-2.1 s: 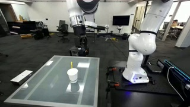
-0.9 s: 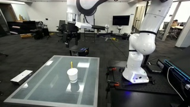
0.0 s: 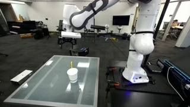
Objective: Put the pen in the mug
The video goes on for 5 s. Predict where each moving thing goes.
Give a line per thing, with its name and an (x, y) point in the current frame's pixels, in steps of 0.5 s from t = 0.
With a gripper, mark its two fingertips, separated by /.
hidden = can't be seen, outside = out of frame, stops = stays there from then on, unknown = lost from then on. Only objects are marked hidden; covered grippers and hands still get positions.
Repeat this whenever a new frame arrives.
gripper: (72, 48)/(62, 48) (73, 50)/(64, 50) (76, 53)/(68, 53) (77, 56)/(70, 56) (77, 57)/(70, 56) (77, 58)/(69, 57) (77, 60)/(70, 60) (77, 61)/(70, 61) (76, 62)/(69, 62) (75, 64)/(69, 64) (73, 64)/(71, 64)

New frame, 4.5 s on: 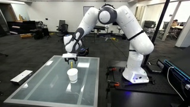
yellow pen: (72, 65) (70, 64) (68, 63) (67, 62) (65, 60) (66, 59) (67, 59) (67, 65) (66, 69) (66, 70) (63, 71)
gripper: (75, 63)/(69, 64) (73, 64)/(71, 64) (71, 64)/(70, 64) (68, 61)/(66, 61) (66, 58)/(64, 59) (66, 58)/(64, 58) (67, 57)/(66, 58) (66, 62)/(64, 63) (65, 68)/(63, 70) (65, 68)/(63, 69) (61, 69)/(60, 70)

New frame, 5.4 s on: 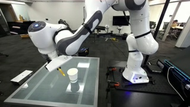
yellow pen: (61, 71) (61, 70) (63, 66) (67, 66) (69, 68) (70, 70) (71, 72) hidden hidden hidden hidden
gripper: (59, 68)/(58, 69) (59, 65)/(57, 66) (65, 60)/(63, 61) (67, 59)/(65, 60) (69, 61)/(67, 61) (70, 61)/(68, 62) (72, 61)/(71, 61) (73, 62)/(71, 62) (72, 64)/(70, 65) (72, 67)/(70, 67) (72, 68)/(69, 69)

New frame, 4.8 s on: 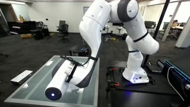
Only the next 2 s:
gripper: (72, 68)/(70, 68) (74, 69)/(67, 70) (75, 69)/(65, 70) (75, 63)/(64, 63) (73, 56)/(62, 55)

